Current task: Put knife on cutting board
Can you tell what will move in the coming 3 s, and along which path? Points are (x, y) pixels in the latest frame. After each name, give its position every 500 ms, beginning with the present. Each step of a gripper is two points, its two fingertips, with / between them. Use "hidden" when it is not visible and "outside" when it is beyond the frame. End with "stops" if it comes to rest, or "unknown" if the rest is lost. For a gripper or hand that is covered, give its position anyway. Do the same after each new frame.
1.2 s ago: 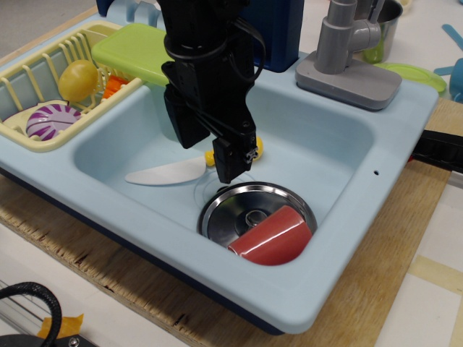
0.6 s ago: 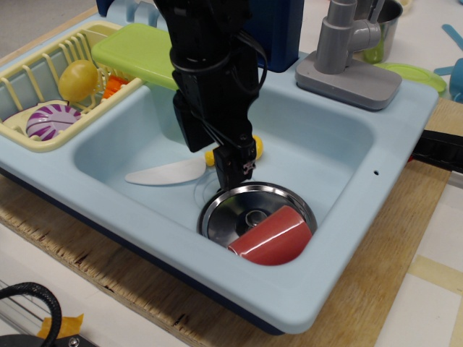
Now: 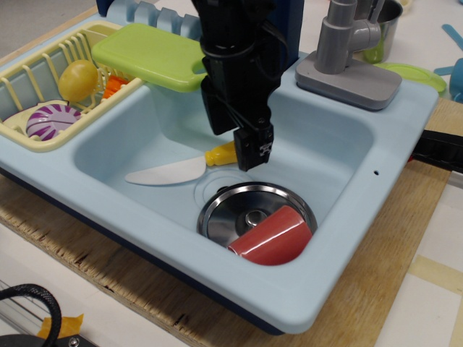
toy knife with yellow handle: (195, 166) (195, 166) (195, 168) (194, 170) (196, 147) (196, 85) (187, 43)
black robot gripper: (221, 131)/(250, 167) (231, 132)/(258, 167) (231, 138)/(255, 170) (232, 144)/(253, 173) (238, 127)/(256, 154) (247, 75)/(260, 100) (237, 43)/(245, 66)

